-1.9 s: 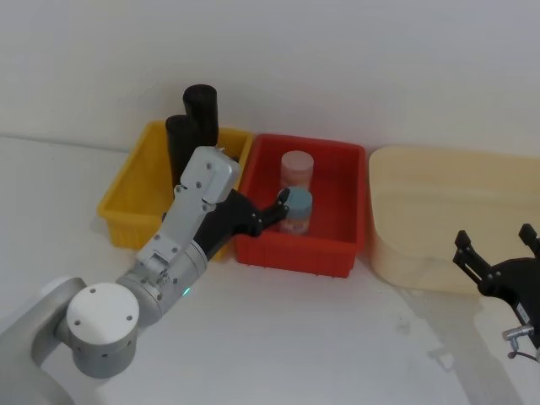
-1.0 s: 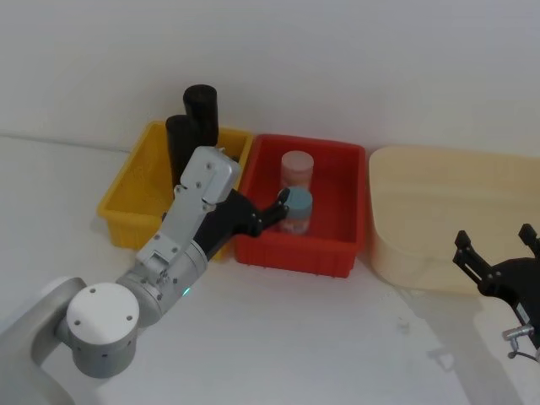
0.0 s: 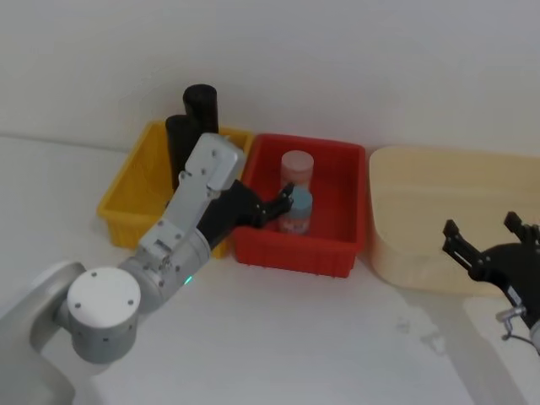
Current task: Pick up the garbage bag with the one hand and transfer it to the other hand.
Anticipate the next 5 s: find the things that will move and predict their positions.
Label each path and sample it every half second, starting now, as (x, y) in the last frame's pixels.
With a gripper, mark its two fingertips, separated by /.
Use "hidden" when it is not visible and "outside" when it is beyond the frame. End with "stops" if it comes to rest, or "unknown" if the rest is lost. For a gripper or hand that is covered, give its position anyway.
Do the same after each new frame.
left gripper: (239, 154)/(291, 186) (199, 131)/(251, 167) (159, 108)/(211, 149) (115, 107)/(171, 141) (127, 121)/(180, 152) (140, 124)/(191, 153) (154, 127)/(202, 155) (166, 125)/(210, 151) (171, 124)/(214, 148) stops
right gripper: (450, 225)/(511, 218) (415, 188)/(472, 177) (380, 151)/(434, 137) (345, 143)/(394, 128) (324, 157)/(369, 140) (312, 166)/(356, 149) (301, 175)/(344, 158) (293, 181)/(336, 166) (285, 190)/(327, 172) (279, 199)/(320, 181) (276, 203)/(314, 185)

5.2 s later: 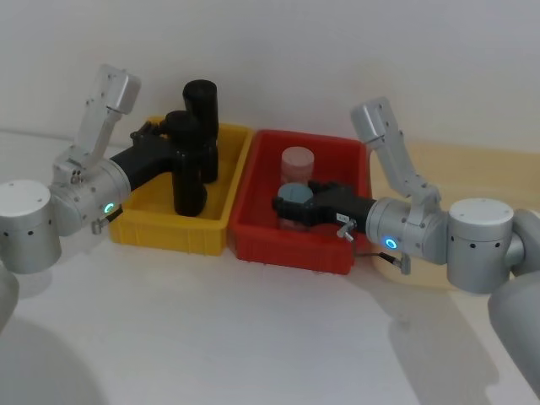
black garbage bag roll: (186, 165) (186, 165) (188, 166) (188, 166) (190, 151) (204, 115) (248, 77) (316, 68) (389, 67) (401, 80) (410, 91)
toothpick jar with blue lid: (294, 210) (292, 210) (292, 210) (292, 210) (290, 200) (299, 167) (348, 126) (415, 125) (464, 142) (468, 175) (471, 203)
left gripper: (172, 123)/(215, 148) (175, 128)/(212, 149) (180, 132)/(204, 146) (180, 132)/(204, 146) (181, 116)/(206, 132) (192, 77)/(219, 94) (233, 36)/(260, 52) (302, 26)/(329, 43) (379, 23)/(403, 40) (394, 38)/(417, 55) (407, 50)/(429, 67)
right gripper: (275, 203)/(311, 186) (278, 203)/(305, 189) (278, 203)/(305, 189) (278, 203)/(305, 189) (276, 191)/(304, 176) (286, 154)/(317, 138) (334, 113)/(372, 96) (402, 111)/(443, 96) (452, 127)/(494, 115) (467, 131)/(515, 120) (476, 135)/(530, 124)

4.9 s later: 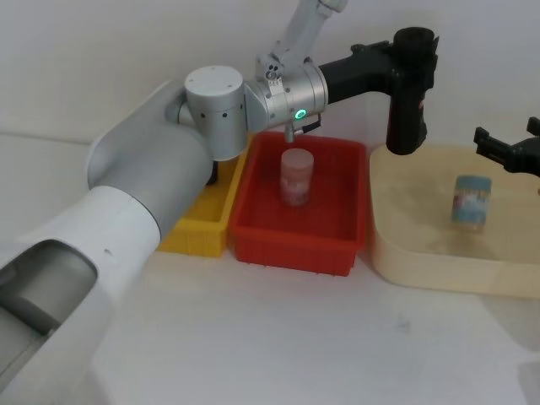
left gripper: (407, 50)/(429, 67) (408, 52)/(429, 69) (408, 53)/(429, 70) (408, 51)/(429, 68) (408, 51)/(429, 68) (408, 51)/(429, 68) (408, 51)/(429, 68) (408, 52)/(429, 69) (408, 54)/(429, 71) (408, 53)/(431, 71) (403, 49)/(439, 72)
right gripper: (479, 135)/(532, 125) (465, 134)/(519, 121) (413, 132)/(466, 109) (386, 121)/(435, 100) (401, 116)/(450, 96) (397, 112)/(445, 94) (385, 108)/(436, 93) (379, 106)/(427, 94) (381, 105)/(422, 95) (383, 104)/(420, 95) (388, 101)/(426, 92)

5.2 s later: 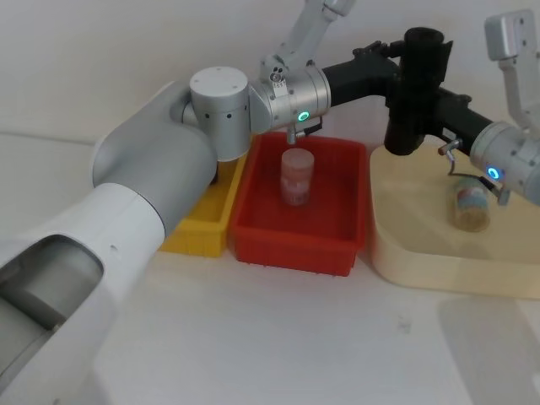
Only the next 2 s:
black garbage bag roll: (414, 91) (468, 89) (484, 159) (454, 212) (422, 223)
toothpick jar with blue lid: (471, 204) (471, 204) (476, 198) (482, 196) (488, 198)
right gripper: (390, 100)/(428, 91) (442, 96)/(481, 88) (475, 103)/(519, 93) (482, 109)/(532, 96) (484, 111)/(538, 97)

